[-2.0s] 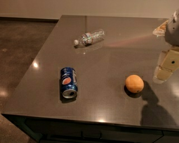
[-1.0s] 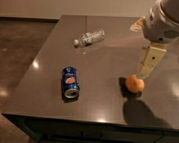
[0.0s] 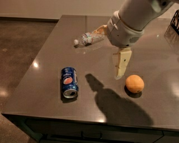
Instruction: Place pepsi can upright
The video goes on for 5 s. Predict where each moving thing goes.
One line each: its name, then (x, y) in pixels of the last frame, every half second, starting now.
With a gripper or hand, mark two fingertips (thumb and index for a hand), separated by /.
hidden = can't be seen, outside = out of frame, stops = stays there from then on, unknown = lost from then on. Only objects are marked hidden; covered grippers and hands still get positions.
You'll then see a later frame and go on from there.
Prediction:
robot gripper: (93, 33)/(117, 78) (78, 43)/(112, 81) (68, 52)/(107, 83) (60, 60)/(104, 85) (51, 69)/(100, 86) (51, 72)/(99, 84) (53, 76)/(101, 85) (52, 80)/(101, 87) (51, 86)/(100, 90) (47, 88)/(98, 91) (46, 90)/(96, 92)

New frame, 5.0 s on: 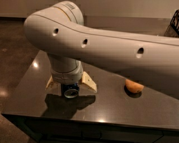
blue pepsi can: (70, 82) (70, 82) (70, 82) (67, 79) (65, 73) (66, 68) (66, 66) (65, 64) (65, 62) (65, 60) (63, 60)
robot gripper: (46, 90)/(96, 92) (48, 91)/(92, 92) (58, 93)/(82, 94) (56, 88)/(78, 91) (53, 79)/(72, 87) (52, 70)/(66, 80) (51, 64)/(61, 75) (52, 58)/(56, 70) (53, 53)/(53, 63) (55, 49)/(53, 59) (54, 50)/(52, 59)
human hand: outside outside outside (169, 10)/(164, 13) (164, 11)/(161, 15) (166, 10)/(163, 12) (168, 9)/(164, 12) (168, 11)/(165, 14) (168, 12)/(165, 15) stops

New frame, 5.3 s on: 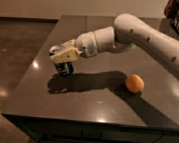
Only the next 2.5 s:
blue pepsi can: (62, 61) (57, 62) (53, 65) (51, 68) (49, 69) (48, 70)
robot gripper: (53, 50)/(51, 59) (49, 52)/(47, 61) (45, 54)/(43, 65) (43, 57)/(41, 68) (42, 59)/(40, 70) (41, 59)/(39, 70)

